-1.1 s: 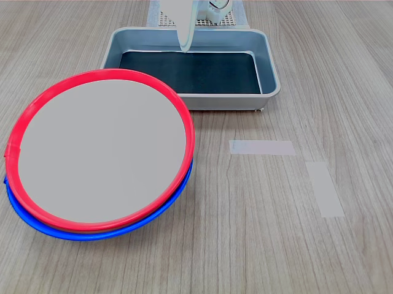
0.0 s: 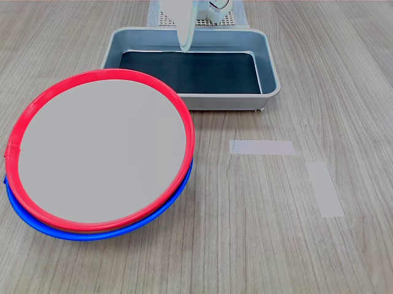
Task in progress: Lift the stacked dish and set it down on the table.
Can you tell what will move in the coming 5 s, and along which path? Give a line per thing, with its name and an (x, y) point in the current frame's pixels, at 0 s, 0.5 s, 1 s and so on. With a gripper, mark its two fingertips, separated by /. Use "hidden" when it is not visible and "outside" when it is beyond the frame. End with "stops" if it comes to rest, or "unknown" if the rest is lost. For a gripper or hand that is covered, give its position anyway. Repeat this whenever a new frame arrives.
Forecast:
red-rimmed white dish: (100, 151) (100, 151) (100, 151) (100, 151) (99, 152) (95, 150) (95, 144) (159, 142) (264, 143) (298, 164) (288, 170)
white robot gripper: (184, 47)/(185, 51) (190, 47)/(190, 51) (150, 26)/(152, 31) (126, 61)/(132, 60) (113, 93)/(121, 84) (115, 108)/(122, 96) (112, 101)/(118, 92) (158, 91)/(159, 85) (238, 85)/(231, 79) (267, 113)/(255, 104) (266, 121)/(250, 111)

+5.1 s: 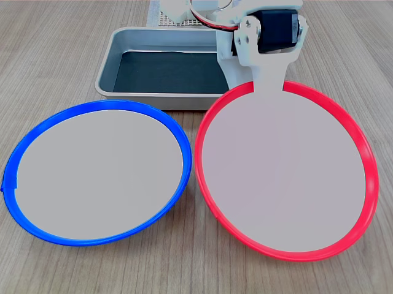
red-rimmed white dish: (286, 171) (279, 165) (278, 164) (278, 164) (288, 171) (291, 171) stops
white robot gripper: (265, 123)/(249, 113) (262, 120)/(248, 112) (264, 98)/(251, 93) (250, 102)/(242, 98) (257, 103)/(251, 98) (255, 88)/(248, 85) (250, 69)/(241, 69) (213, 32)/(213, 36) (191, 41)/(191, 45) (184, 47)/(185, 51) (183, 47)/(184, 51)

